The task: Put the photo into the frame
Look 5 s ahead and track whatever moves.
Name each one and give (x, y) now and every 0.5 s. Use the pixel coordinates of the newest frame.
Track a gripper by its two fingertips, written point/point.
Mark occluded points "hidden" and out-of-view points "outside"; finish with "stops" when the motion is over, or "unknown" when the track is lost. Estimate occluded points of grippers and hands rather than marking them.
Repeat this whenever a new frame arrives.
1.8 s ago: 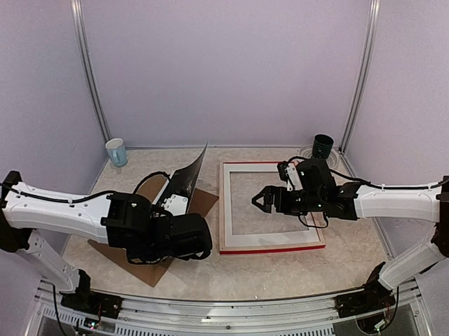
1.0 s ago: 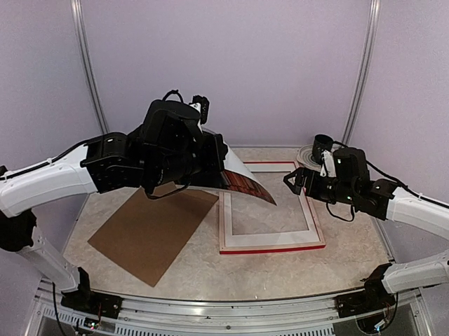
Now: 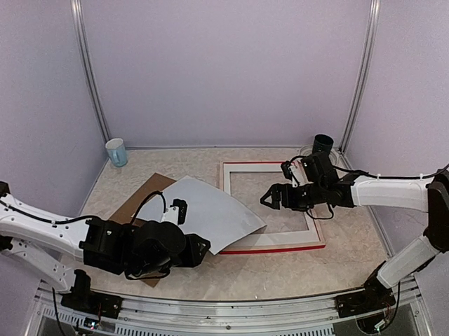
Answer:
photo with white back: (200, 213) (202, 215) (203, 216) (203, 217) (201, 218) (202, 221) (209, 216) (226, 206) (242, 206) (257, 201) (264, 202)
robot's left gripper: (200, 245)/(210, 245) (192, 265)/(218, 265) (167, 250)/(197, 247) (164, 245)/(193, 243) (165, 247)/(193, 244) (165, 247)/(193, 245) (167, 247)/(195, 244) (165, 240)/(194, 237) (166, 228)/(195, 225) (170, 229)/(198, 226) (173, 227)/(202, 225)
robot's right gripper: (262, 201)/(282, 203) (242, 197)/(258, 198) (234, 192)/(245, 193) (233, 195)/(238, 197) (237, 204)/(239, 205) (240, 209)/(240, 209) (247, 203)/(247, 203) (266, 196)/(266, 196) (281, 206)/(281, 206) (295, 204)/(295, 204) (301, 207)/(301, 207)

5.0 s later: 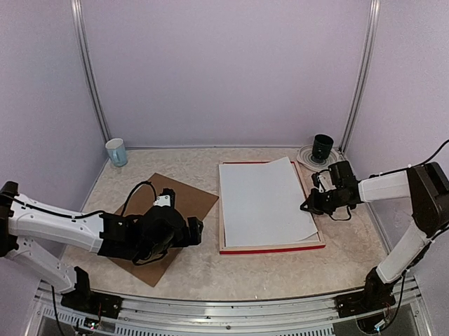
robot's left gripper: (173, 227)/(202, 225) (175, 228)/(204, 226) (176, 228)/(204, 225) (176, 230)/(205, 227) (176, 230)/(205, 227) (163, 221)/(190, 215) (141, 217)/(166, 206) (119, 208)/(141, 193) (108, 203)/(128, 187) (116, 208)/(135, 193) (119, 210)/(138, 196)
robot's right gripper: (302, 207)/(302, 207) (304, 208)/(304, 208) (303, 208)/(303, 208) (300, 207)/(307, 210) (308, 197)/(320, 200) (294, 199)/(313, 201) (258, 210)/(280, 209) (208, 226)/(231, 225) (182, 226)/(205, 230) (177, 225)/(200, 235) (174, 222)/(196, 237)

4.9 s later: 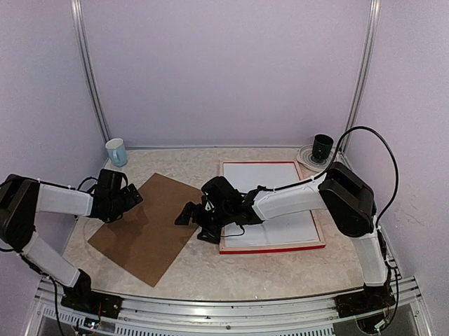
brown backing board: (154, 221) (154, 221) (154, 221) (154, 221) (155, 218) (156, 217) (165, 213) (191, 211) (198, 201) (214, 193) (224, 191)
robot's left gripper: (118, 209)/(138, 195) (125, 210)/(141, 199) (119, 203)/(138, 190) (121, 204)/(139, 192) (122, 203)/(140, 191) (121, 206)/(138, 193) (137, 212)/(155, 200) (155, 218)/(173, 206) (169, 213)/(186, 200) (188, 211)/(206, 199) (195, 207)/(214, 195)
robot's right gripper: (176, 223)/(198, 238) (174, 220)/(195, 236) (173, 219)/(194, 235) (174, 218)/(195, 234) (174, 215)/(195, 228) (174, 211)/(193, 223) (176, 193)/(192, 206) (194, 182)/(209, 196) (195, 172)/(210, 186) (204, 155)/(218, 169) (208, 152)/(222, 167)

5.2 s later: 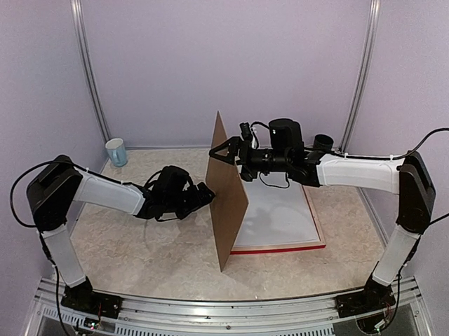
brown backing board: (225, 191) (220, 194) (206, 195) (204, 195) (198, 196) (191, 197) (186, 201) (182, 205) (178, 208) (177, 209) (197, 194)
robot's left gripper: (195, 207)/(214, 195) (189, 195)/(207, 182) (184, 189)/(203, 175) (178, 170)/(194, 153) (176, 161)/(190, 142) (177, 165)/(191, 146) (169, 171)/(182, 157) (160, 182)/(166, 175) (155, 192)/(155, 191) (143, 184)/(143, 184) (158, 180)/(158, 180)
robot's right gripper: (209, 154)/(223, 168) (205, 155)/(217, 169) (198, 156)/(208, 170) (196, 156)/(206, 171) (194, 153)/(202, 168) (187, 156)/(194, 172) (192, 174)/(201, 188) (197, 182)/(209, 195) (200, 186)/(212, 198) (213, 180)/(225, 192) (275, 156)/(290, 168)

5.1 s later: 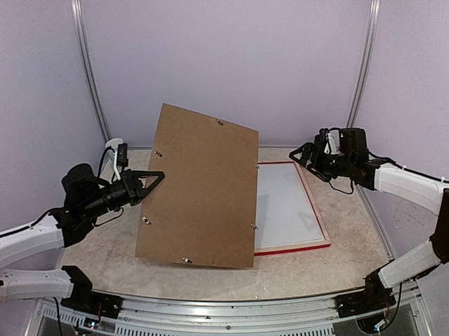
brown backing board: (202, 190) (226, 195) (237, 199) (242, 201) (245, 202) (246, 202) stops
robot's left gripper: (163, 175)/(163, 175) (192, 181)/(192, 181) (204, 188)/(204, 188) (211, 188)/(211, 188) (216, 190)/(216, 190) (216, 194)/(216, 194) (217, 194)/(217, 193) (217, 194)/(217, 193) (217, 199)/(218, 195) stops
robot's right gripper: (291, 155)/(307, 167) (308, 176)/(325, 189) (300, 189)/(315, 202) (297, 190)/(310, 204) (300, 184)/(317, 195) (299, 182)/(319, 191) (294, 188)/(313, 196) (293, 173)/(315, 178) (288, 179)/(310, 180) (284, 179)/(307, 178) (285, 183)/(308, 181)

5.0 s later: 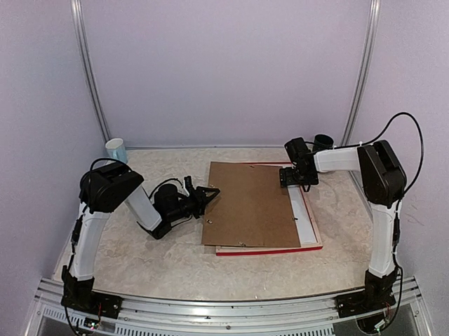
robot's right gripper: (284, 182)/(307, 180) (286, 183)/(310, 181) (287, 182)/(310, 179) (287, 182)/(310, 179) (287, 184)/(311, 182) (290, 187)/(315, 185) (298, 204)/(324, 201) (299, 216)/(325, 212) (297, 218)/(323, 213) (298, 219)/(323, 214) (294, 213)/(320, 208)

